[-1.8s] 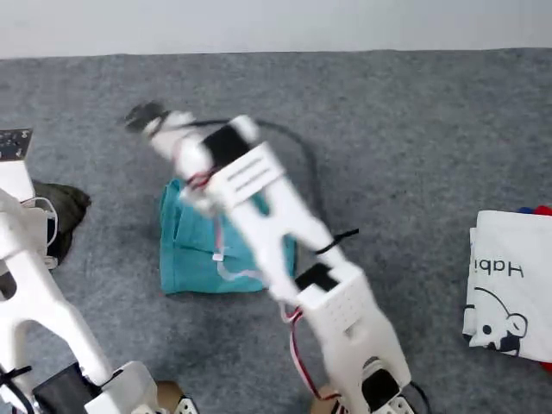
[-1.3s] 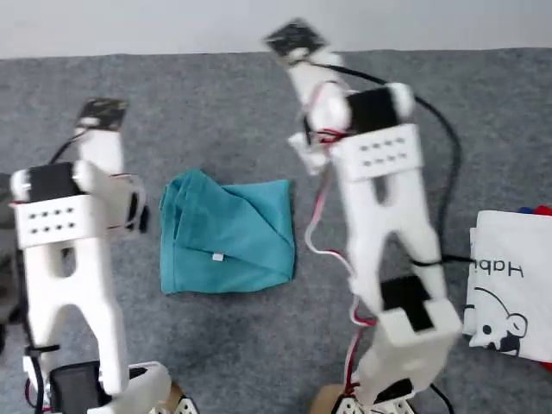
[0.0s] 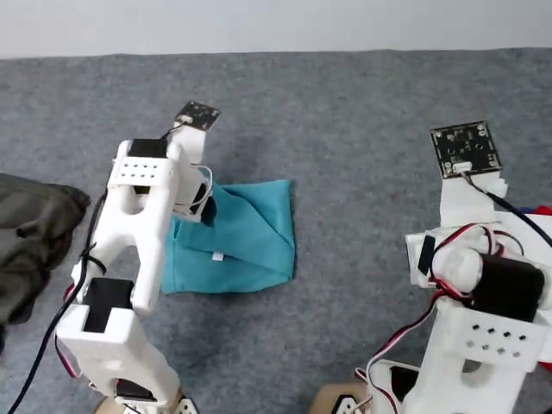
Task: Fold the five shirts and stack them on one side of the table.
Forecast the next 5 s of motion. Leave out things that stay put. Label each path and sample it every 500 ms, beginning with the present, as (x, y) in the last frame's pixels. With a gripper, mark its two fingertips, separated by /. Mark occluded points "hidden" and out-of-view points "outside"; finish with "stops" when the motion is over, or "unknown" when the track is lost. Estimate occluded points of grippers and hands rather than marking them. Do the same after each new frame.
left gripper: (210, 224)/(184, 215) (200, 224)/(185, 219) (190, 231)/(181, 227) (181, 254)/(173, 250) (179, 275)/(167, 269) (182, 248)/(160, 239) (166, 204)/(153, 200) (171, 189)/(158, 186) (161, 190)/(148, 185) (105, 193)/(95, 193) (49, 196)/(42, 200)
right gripper: (425, 269)/(445, 269) (425, 269)/(445, 269) (425, 269)/(445, 269) (425, 269)/(445, 269) (425, 269)/(445, 269) (425, 269)/(445, 269) (425, 269)/(445, 269) (425, 269)/(445, 269) (410, 269)/(430, 269) (355, 270)/(373, 268) (301, 271)/(316, 266)

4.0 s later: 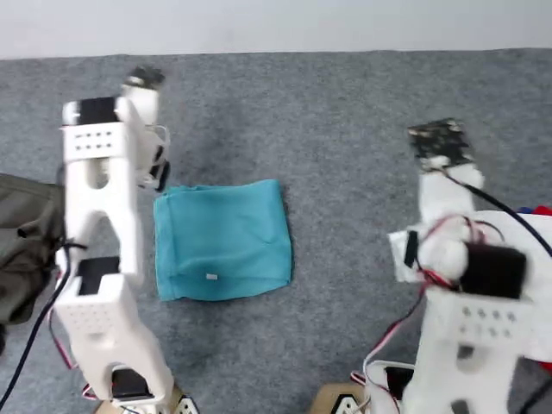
left gripper: (161, 190)/(148, 185) (105, 193)/(95, 193) (49, 196)/(42, 200) (5, 198)/(0, 205) (7, 198)/(0, 205) (8, 198)/(0, 205) (8, 198)/(0, 205) (8, 198)/(0, 205) (8, 198)/(0, 205) (8, 198)/(0, 205) (23, 196)/(10, 203)
right gripper: (410, 269)/(430, 269) (355, 270)/(373, 268) (301, 271)/(316, 266) (252, 272)/(265, 265) (227, 272)/(240, 264) (198, 276)/(211, 267) (184, 272)/(204, 258) (179, 283)/(205, 264) (177, 303)/(201, 283) (174, 286)/(191, 272) (169, 272)/(188, 258)

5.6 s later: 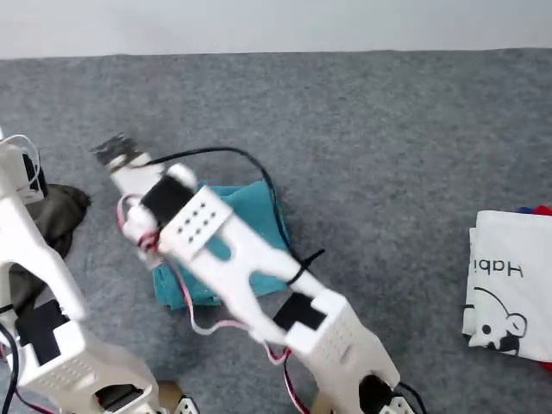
teal shirt: (219, 244) (219, 244) (219, 244) (217, 244) (215, 243) (218, 238) (219, 232) stops
left gripper: (43, 193)/(24, 201) (113, 203)/(85, 204) (156, 216)/(125, 208) (164, 225)/(143, 214) (159, 215)/(149, 209) (166, 194)/(157, 189) (171, 183)/(162, 179) (175, 196)/(154, 185) (168, 181)/(146, 176) (170, 179)/(154, 176) (169, 180)/(155, 178)
right gripper: (162, 261)/(185, 245) (227, 196)/(249, 186) (324, 148)/(345, 145) (375, 130)/(395, 130) (377, 129)/(397, 130) (377, 129)/(397, 130) (377, 129)/(397, 130) (377, 129)/(397, 130) (364, 143)/(384, 143) (289, 159)/(308, 155) (275, 166)/(292, 161)

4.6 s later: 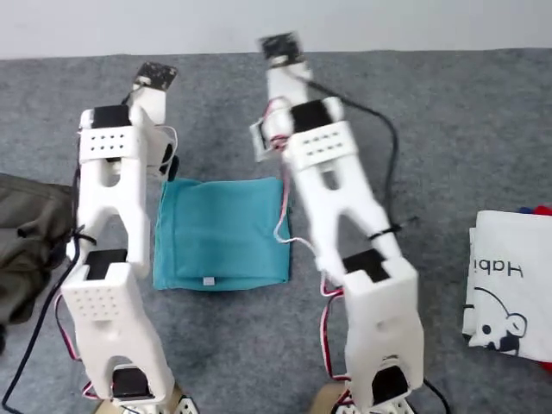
teal shirt: (222, 235) (221, 234) (219, 234) (218, 234) (218, 234) (218, 234) (218, 234) (219, 234) (227, 234) (265, 229) (303, 225)
left gripper: (172, 179)/(157, 177) (169, 181)/(155, 178) (166, 182)/(153, 179) (163, 183)/(151, 179) (165, 164)/(148, 162) (127, 176)/(113, 176) (67, 226)/(52, 229) (69, 228)/(54, 231) stops
right gripper: (271, 162)/(290, 157) (276, 166)/(293, 162) (281, 171)/(296, 166) (285, 175)/(299, 171) (279, 174)/(296, 169) (287, 195)/(311, 190) (279, 229)/(311, 219) (260, 244)/(290, 232) (255, 253)/(280, 240) (300, 235)/(320, 225) (345, 218)/(359, 210)

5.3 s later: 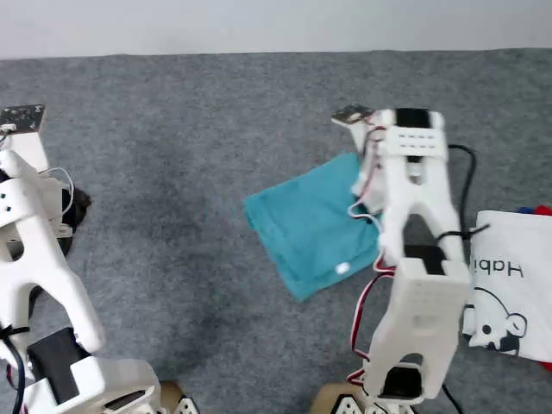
teal shirt: (326, 223) (339, 215) (353, 207) (353, 207) (353, 207) (350, 207) (349, 207) (363, 209) (409, 224) (480, 251) (517, 263)
right gripper: (373, 208)/(383, 201) (386, 194)/(401, 185) (399, 179)/(419, 169) (367, 179)/(405, 203) (348, 186)/(392, 217) (341, 201)/(392, 229) (342, 204)/(379, 221) (355, 200)/(382, 210) (399, 208)/(419, 215) (471, 234)/(487, 242) (520, 257)/(526, 267)

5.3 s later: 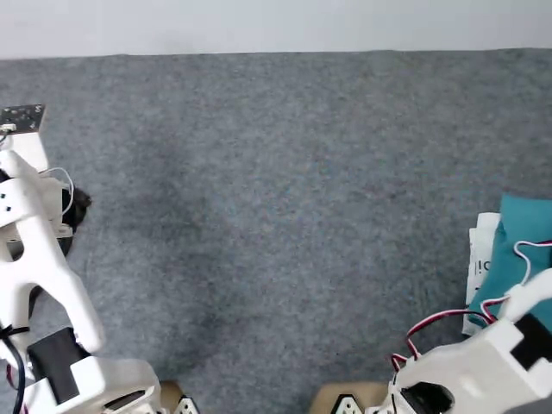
left gripper: (71, 229)/(56, 233) (78, 231)/(64, 235) (89, 233)/(75, 237) (85, 230)/(72, 234) (85, 230)/(72, 234) (85, 230)/(72, 234) (85, 230)/(72, 234) (85, 230)/(72, 234) (65, 243)/(51, 247) (41, 257)/(28, 263) (24, 267)/(10, 274)
right gripper: (550, 273)/(550, 284) (550, 269)/(550, 284) (549, 262)/(550, 285) outside outside (540, 236)/(548, 253) (518, 221)/(535, 233) (513, 241)/(529, 252) (491, 268)/(507, 278) (467, 296)/(482, 305) (448, 317)/(463, 324)

